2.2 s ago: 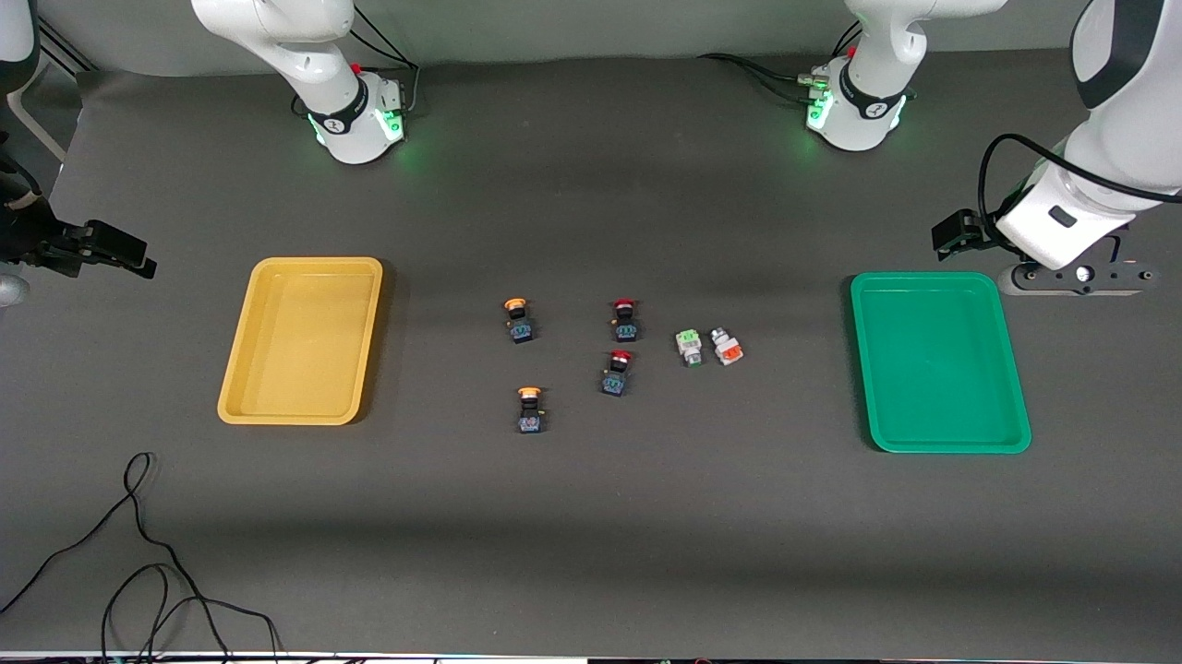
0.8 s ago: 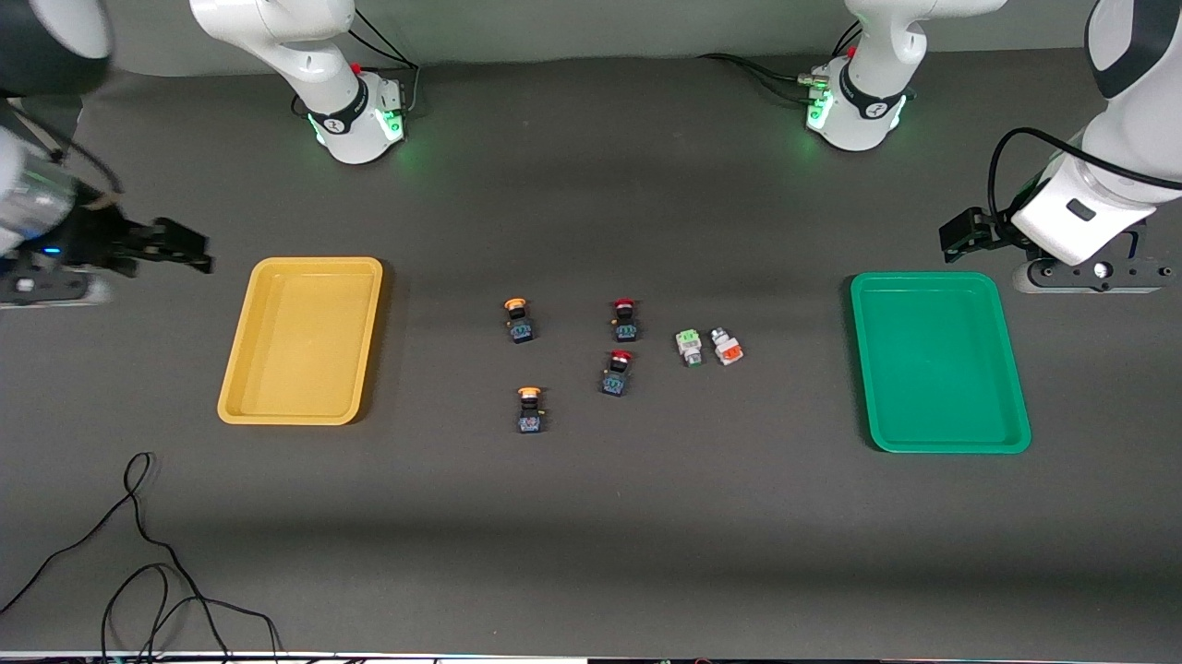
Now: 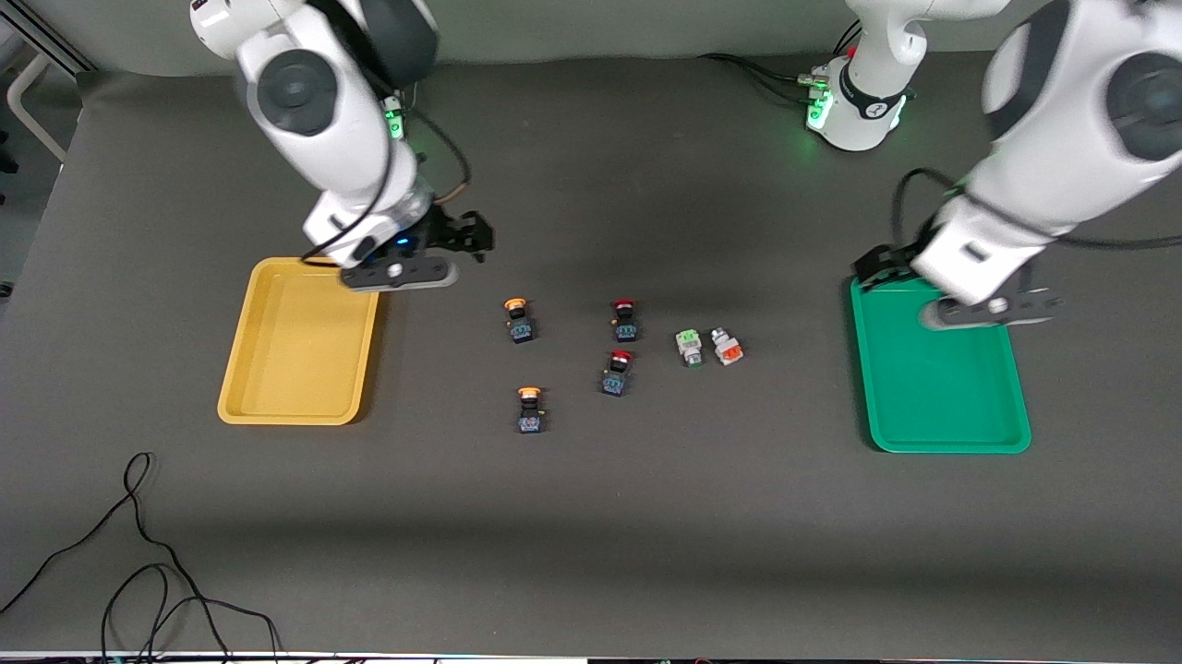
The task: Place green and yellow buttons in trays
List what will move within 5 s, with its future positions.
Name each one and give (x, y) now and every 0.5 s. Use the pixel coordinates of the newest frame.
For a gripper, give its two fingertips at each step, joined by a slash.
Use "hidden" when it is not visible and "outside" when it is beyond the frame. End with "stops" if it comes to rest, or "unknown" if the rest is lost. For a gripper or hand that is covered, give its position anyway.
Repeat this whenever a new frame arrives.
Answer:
yellow-capped black button: (519, 321) (519, 321) (519, 321) (519, 321) (519, 321) (516, 316) (350, 323) (238, 339) (272, 358) hidden hidden
white and orange button: (726, 347) (726, 347) (726, 347) hidden hidden (726, 347) (867, 302) (982, 322) (978, 348) hidden hidden
robot's left gripper: (863, 288)/(931, 282) (739, 324)/(797, 315) (718, 354)/(766, 346) (720, 353)/(766, 344) (710, 360)/(747, 347) (723, 355)/(743, 349) (836, 311)/(863, 308) (971, 334)/(998, 337) (963, 352)/(986, 357) (952, 352)/(973, 357) (944, 342)/(993, 353)
robot's right gripper: (417, 263)/(479, 258) (455, 289)/(510, 286) (489, 334)/(536, 331) (503, 344)/(546, 338) (511, 344)/(530, 341) (497, 331)/(518, 329) (359, 346)/(384, 344) (233, 366)/(254, 365) (263, 378)/(282, 378) (237, 386)/(279, 383) (206, 388)/(260, 386)

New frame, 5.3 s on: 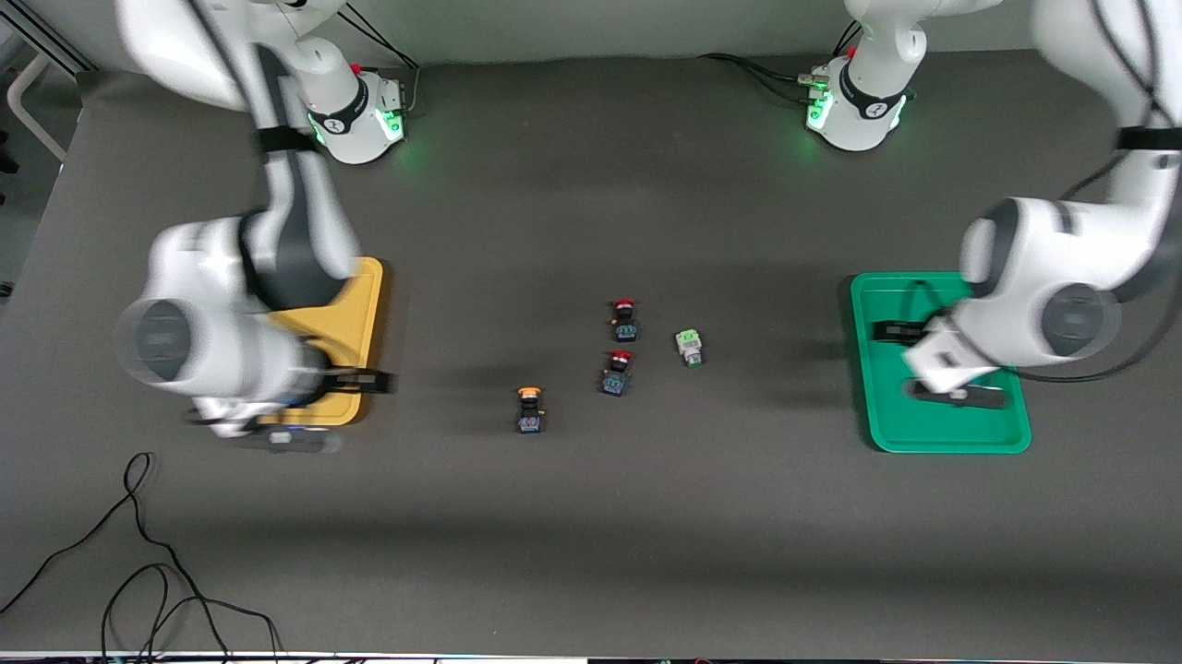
yellow-capped black button: (530, 409) (530, 409) (530, 409) (530, 409) (524, 397) (471, 374) (347, 368) (300, 363) (315, 358) (330, 354) (334, 352)
white and green button: (689, 347) (689, 347) hidden hidden hidden (767, 329) (860, 338) (901, 345) (901, 351) stops
robot's left gripper: (882, 336)/(938, 342) (750, 341)/(801, 336) (661, 343)/(706, 333) (665, 345)/(699, 337) (684, 341)/(705, 336) (797, 319)/(823, 316) (885, 326)/(911, 327) (907, 348)/(931, 350) (893, 354)/(915, 357) (889, 352)/(910, 355) (885, 351)/(926, 355)
robot's right gripper: (323, 384)/(379, 388) (467, 408)/(520, 417) (506, 423)/(555, 429) (513, 428)/(550, 433) (521, 424)/(542, 426) (482, 393)/(506, 395) (333, 391)/(356, 389) (302, 374)/(322, 372) (319, 371)/(344, 368) (303, 377)/(349, 372) (273, 361)/(328, 355)

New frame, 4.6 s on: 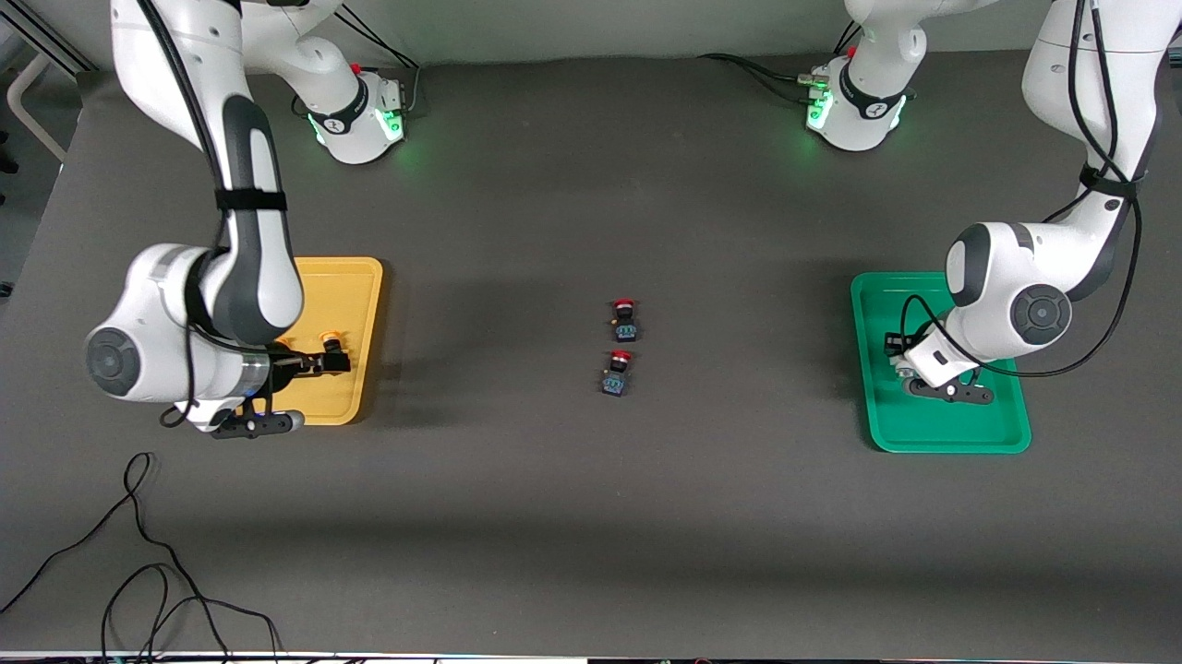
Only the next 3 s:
robot's left gripper: (891, 352)/(912, 355) (883, 351)/(932, 356) (941, 319)/(1003, 324) (1024, 262)/(1104, 267) (1025, 250)/(1107, 255) (1013, 245)/(1096, 252) (1005, 232)/(1088, 239)
robot's right gripper: (297, 372)/(345, 366) (263, 352)/(322, 345) (187, 322)/(254, 316) (114, 293)/(181, 289) (88, 281)/(156, 279) stops

